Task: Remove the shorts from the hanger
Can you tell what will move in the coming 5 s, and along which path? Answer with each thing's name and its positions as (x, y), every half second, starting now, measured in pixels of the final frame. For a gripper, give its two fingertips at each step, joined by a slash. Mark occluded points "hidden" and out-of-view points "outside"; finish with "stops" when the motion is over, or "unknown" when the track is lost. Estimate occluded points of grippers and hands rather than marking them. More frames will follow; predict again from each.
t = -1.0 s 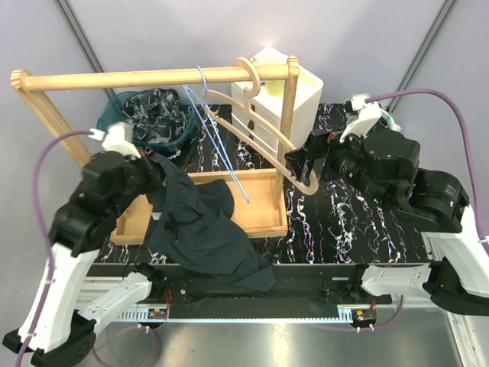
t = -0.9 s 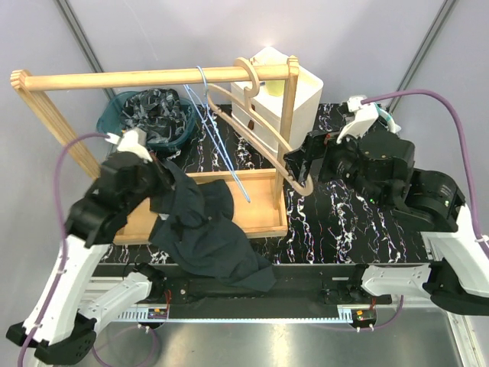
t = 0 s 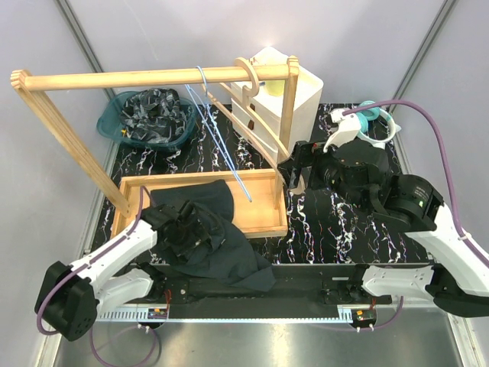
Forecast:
dark shorts: (209, 236) (207, 238) (197, 211) (182, 161) (167, 115) (140, 71) (150, 94) (153, 102) (151, 104) stops
wooden hanger: (258, 128) (258, 127) (258, 128) (258, 126) (258, 120) (248, 117) (255, 119) (259, 121) (261, 124) (260, 131) (257, 131)
robot's left gripper: (186, 261)/(208, 245) (192, 263)/(202, 253) (189, 227)/(190, 226) (176, 144)/(176, 144) (165, 91)/(165, 91) (139, 62)/(139, 61) (145, 89)/(145, 88) (138, 112)/(152, 93) (145, 116)/(160, 96) (163, 135)/(180, 116) (184, 175)/(202, 160)
robot's right gripper: (280, 165)/(311, 160) (280, 166)/(311, 162) (282, 166)/(313, 162) (285, 167)/(317, 162) (299, 157)/(334, 152) (318, 147)/(356, 144) (298, 147)/(333, 135) (292, 146)/(327, 132) (295, 153)/(328, 140) (278, 172)/(306, 155) (291, 174)/(310, 159)

